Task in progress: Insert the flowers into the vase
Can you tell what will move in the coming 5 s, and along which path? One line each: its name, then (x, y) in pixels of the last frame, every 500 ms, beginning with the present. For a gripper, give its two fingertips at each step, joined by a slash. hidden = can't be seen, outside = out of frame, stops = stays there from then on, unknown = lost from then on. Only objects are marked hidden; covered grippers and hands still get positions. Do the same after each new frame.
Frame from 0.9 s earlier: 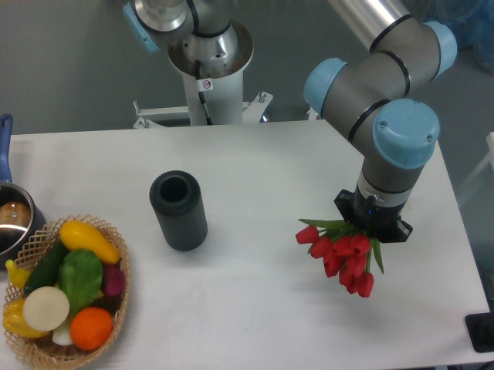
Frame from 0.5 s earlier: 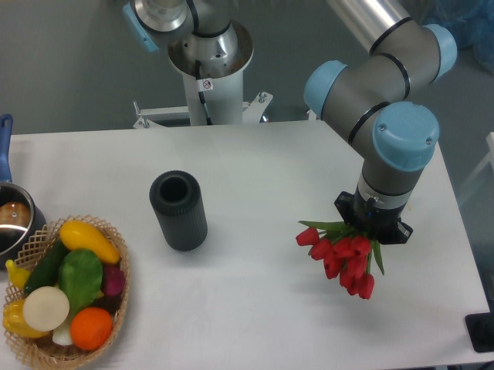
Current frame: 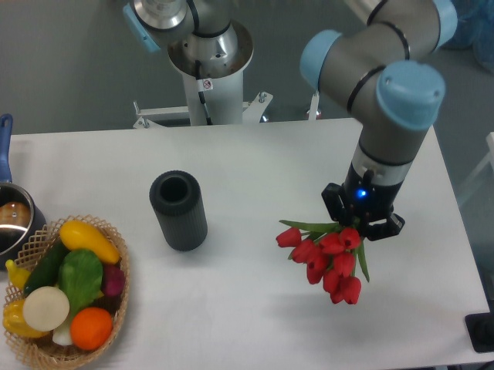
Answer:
red tulip bouquet: (332, 251) (311, 272) (266, 261) (241, 238) (240, 202) (230, 165) (194, 132) (176, 122) (174, 128) (172, 133) (170, 144)
gripper: (348, 239)/(346, 238) (331, 259)/(327, 258) (258, 265)/(253, 262) (265, 257)/(259, 252) (278, 217)/(270, 210) (245, 183)/(235, 173) (202, 147)/(192, 136) (184, 134)/(175, 123) (182, 137)/(173, 128) (183, 142)/(175, 133) (181, 153)/(172, 143)

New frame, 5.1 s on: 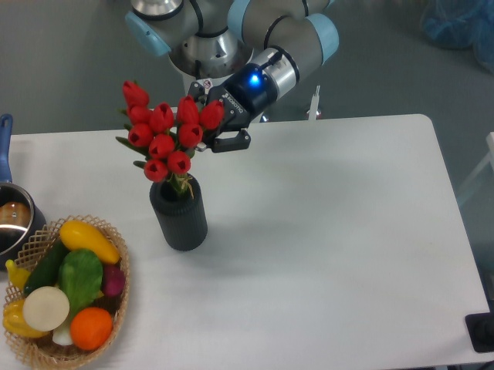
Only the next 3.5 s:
red tulip bouquet: (169, 147) (171, 166) (170, 178) (166, 188) (165, 185) (172, 176) (184, 167) (187, 163)
dark ribbed cylindrical vase: (178, 210) (178, 210) (178, 210) (184, 209) (189, 208) (189, 208) (190, 208) (193, 206)
gripper: (181, 155)/(171, 145) (185, 172)/(175, 161) (183, 183)/(172, 171) (183, 189)/(169, 173) (187, 194)/(166, 170) (206, 201)/(173, 166) (237, 194)/(200, 165) (262, 186)/(222, 160)

